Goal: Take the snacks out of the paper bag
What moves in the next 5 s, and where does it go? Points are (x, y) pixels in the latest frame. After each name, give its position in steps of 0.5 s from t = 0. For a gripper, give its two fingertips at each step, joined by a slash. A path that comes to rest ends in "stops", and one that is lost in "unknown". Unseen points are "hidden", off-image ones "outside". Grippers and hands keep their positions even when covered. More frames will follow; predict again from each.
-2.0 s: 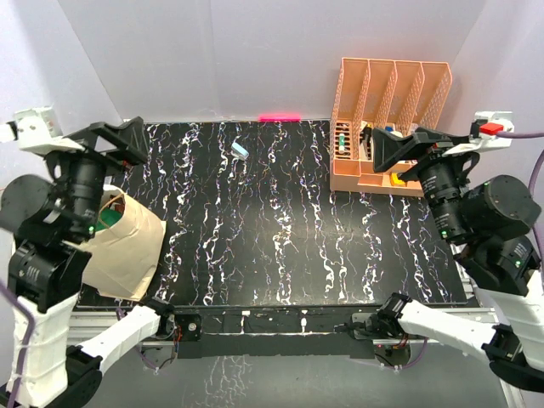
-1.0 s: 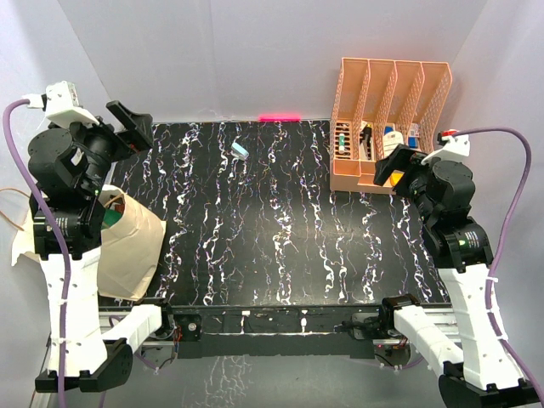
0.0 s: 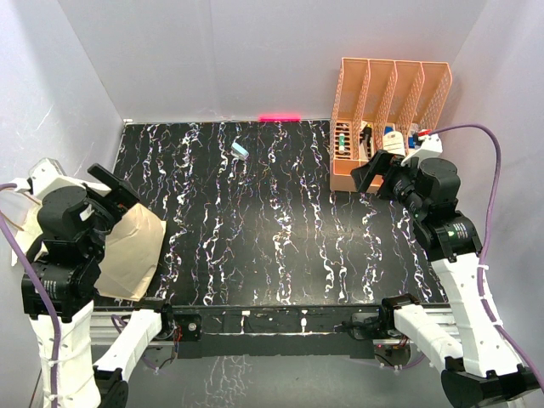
paper bag: (106, 242) (106, 242) (107, 242) (125, 240) (165, 233) (209, 224) (251, 221) (245, 220) stops
green chip bag: hidden hidden hidden (122, 219) (151, 215) (199, 207) (246, 207) (237, 206) stops
brown chip bag: hidden hidden hidden hidden (169, 203) (217, 196) (261, 196) (253, 194) (257, 195) stops
red snack bag: hidden hidden hidden (151, 207) (179, 202) (227, 193) (273, 194) (264, 191) (268, 193) stops
robot's left gripper: (95, 207)/(126, 182) (124, 211)/(148, 202) (134, 206)/(139, 205) (166, 187)/(166, 187) (213, 162)/(214, 162) (283, 166)/(283, 166) (336, 166)/(336, 167) (307, 152)/(329, 163) (214, 158)/(248, 168) (193, 165)/(231, 169) (164, 175)/(202, 173)
robot's right gripper: (353, 170)/(384, 175) (353, 171)/(383, 175) (351, 173)/(381, 177) (351, 174)/(381, 178) (353, 174)/(382, 178) (353, 174)/(382, 179) (354, 178)/(384, 182) (353, 180)/(383, 185) (342, 186)/(370, 189) (311, 190)/(323, 186) (252, 210)/(268, 201)

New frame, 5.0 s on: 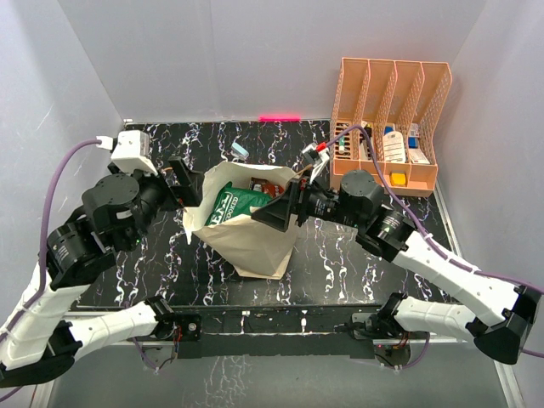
paper bag: (246, 217) (246, 217) (248, 216) (257, 214) (262, 217) (264, 218) (265, 218) (270, 218) (237, 218) (194, 221) (202, 228)
green chip bag: (239, 207) (239, 207) (242, 207) (252, 205) (258, 209) (261, 211) (261, 211) (263, 212) (235, 209) (192, 213) (209, 223)
brown chip bag: (258, 196) (258, 196) (258, 195) (263, 194) (267, 197) (269, 198) (269, 198) (272, 198) (247, 198) (208, 205) (220, 212)
red snack bag: (269, 193) (269, 193) (271, 193) (277, 194) (279, 195) (280, 196) (281, 196) (283, 196) (256, 198) (216, 205) (226, 212)
robot's left gripper: (165, 174)/(203, 172) (169, 180)/(207, 178) (169, 184)/(206, 181) (183, 201)/(215, 193) (167, 204)/(195, 195) (186, 196)/(201, 194) (201, 187)/(207, 185) (200, 176)/(200, 176) (181, 151)/(181, 151) (177, 152)/(178, 152) (205, 166)/(205, 166)
robot's right gripper: (252, 212)/(267, 202) (271, 198)/(293, 190) (277, 189)/(281, 188) (319, 186)/(321, 186) (339, 188)/(340, 188) (339, 190)/(341, 190) (339, 191)/(340, 191) (335, 192)/(337, 192) (274, 203)/(276, 202) (238, 233)/(239, 232) (250, 255)/(252, 253)

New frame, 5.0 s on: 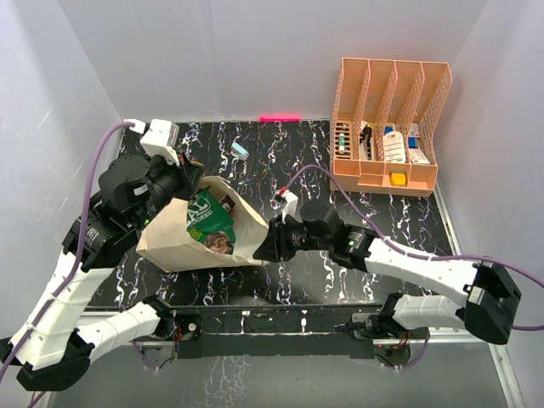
green chip bag: (209, 223) (204, 219) (202, 219) (203, 220) (204, 220) (206, 219) (204, 217) (215, 211) (229, 191) (285, 171) (337, 206)
brown chip bag: (220, 212) (218, 211) (216, 210) hidden hidden hidden hidden hidden (202, 212) stops
red snack bag: (226, 212) (224, 210) (223, 210) hidden hidden hidden hidden hidden hidden (213, 216) (213, 216)
robot's left gripper: (204, 166)/(204, 167) (194, 167)/(194, 167) (200, 166)/(200, 166) (202, 171)/(203, 171) (200, 170)/(201, 170) (199, 173)/(199, 173) (195, 177)/(196, 176) (191, 181)/(192, 181) stops
robot's right gripper: (253, 255)/(256, 253) (279, 242)/(306, 228) (218, 229)/(234, 213) (206, 217)/(216, 207) (186, 207)/(211, 193) (187, 196)/(205, 192) (196, 197)/(199, 196) (208, 184)/(211, 183) (236, 154)/(239, 153) (315, 145)/(319, 145) (324, 181)/(327, 181)

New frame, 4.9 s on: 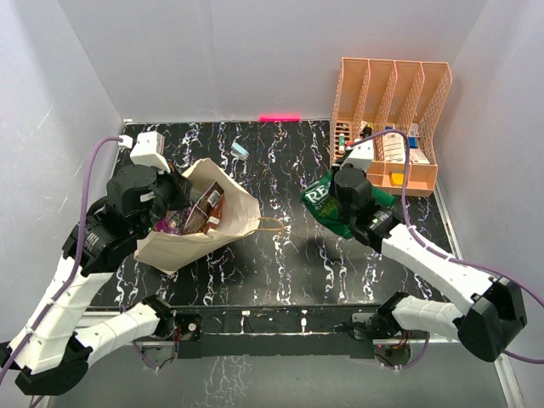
paper bag: (197, 219) (197, 219) (197, 219) (197, 220) (197, 220) (197, 220) (195, 219) (188, 200) (194, 187) (203, 205) (206, 213)
green chip bag: (342, 204) (317, 216) stops
brown chip bag: (203, 211) (203, 211) (203, 211) (204, 211) (204, 211) (205, 211) (201, 211) (205, 199) (204, 194) (212, 209) (216, 216)
purple snack bag: (173, 220) (173, 220) (173, 220) (173, 220) (173, 220) (173, 220) (175, 220) (183, 195) (191, 179) (194, 196) (196, 204)
red snack bag: (213, 216) (213, 216) (213, 216) (214, 216) (214, 216) (214, 216) (212, 217) (211, 209) (205, 208) (209, 220) (212, 226)
robot's left gripper: (191, 181)/(191, 181) (190, 180)/(191, 180) (190, 180)/(191, 180) (190, 183)/(191, 183) (194, 185)/(194, 185) (195, 182)/(196, 182) (197, 171)/(198, 171) (179, 131)/(179, 131) (182, 110)/(182, 110) (199, 159)/(199, 159) (210, 173)/(210, 173)
robot's right gripper: (336, 170)/(340, 171) (306, 188)/(309, 188) (296, 195)/(322, 192) (305, 225)/(326, 227) (311, 242)/(329, 248) (284, 209)/(299, 214) (256, 237)/(259, 239) (243, 232)/(244, 233) (205, 235)/(206, 235) (243, 265)/(245, 265) (258, 259)/(273, 257)

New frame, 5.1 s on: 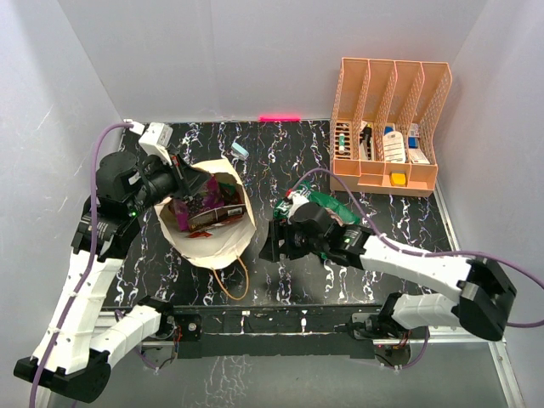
paper bag: (206, 213) (206, 213) (206, 213) (206, 214) (205, 216) (205, 217) (205, 218) (203, 224) stops
brown chip bag: (216, 217) (216, 217) (216, 217) (216, 217) (216, 218) (216, 218) (209, 223) (203, 232) (228, 234) (309, 234) (324, 220)
purple snack bag: (196, 205) (196, 205) (196, 207) (196, 207) (195, 209) (195, 211) (190, 219) hidden (199, 231) stops
red snack bag: (212, 226) (212, 226) (212, 226) (212, 226) hidden hidden hidden hidden (218, 240) stops
robot's left gripper: (210, 174)/(210, 174) (210, 179)/(210, 179) (207, 180)/(208, 180) (208, 181)/(208, 181) (207, 181)/(207, 181) (203, 179)/(204, 179) (195, 176)/(195, 176) (192, 176)/(193, 176) stops
robot's right gripper: (260, 254)/(279, 250) (269, 247)/(291, 231) (218, 265)/(222, 227) (219, 233)/(216, 212) (219, 222)/(215, 202) (218, 221)/(217, 220) (208, 213)/(208, 211) (208, 208)/(208, 206) (219, 196)/(219, 193) (305, 189)/(306, 187) (331, 199)/(332, 198)

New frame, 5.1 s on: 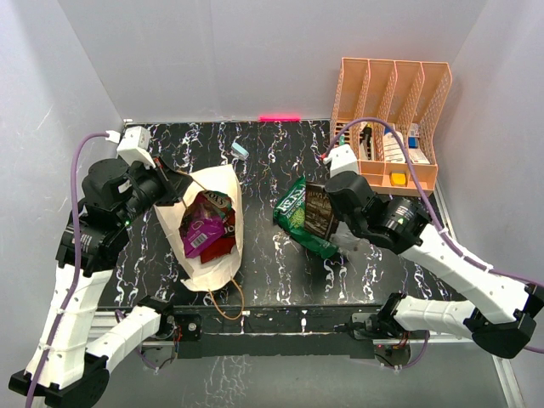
brown chip bag: (328, 216) (353, 228) (367, 239) (336, 234) (334, 231) (331, 227) (323, 222) (317, 217) (313, 213) stops
robot's right gripper: (338, 197)/(340, 197) (354, 202)/(356, 203) (372, 211)/(373, 212) (344, 205)/(345, 206) (337, 197)/(339, 198) (323, 189)/(324, 190) (301, 189)/(302, 190) (291, 191)/(299, 195) (281, 185)/(304, 183) (262, 285)/(278, 263) (216, 291)/(215, 259)

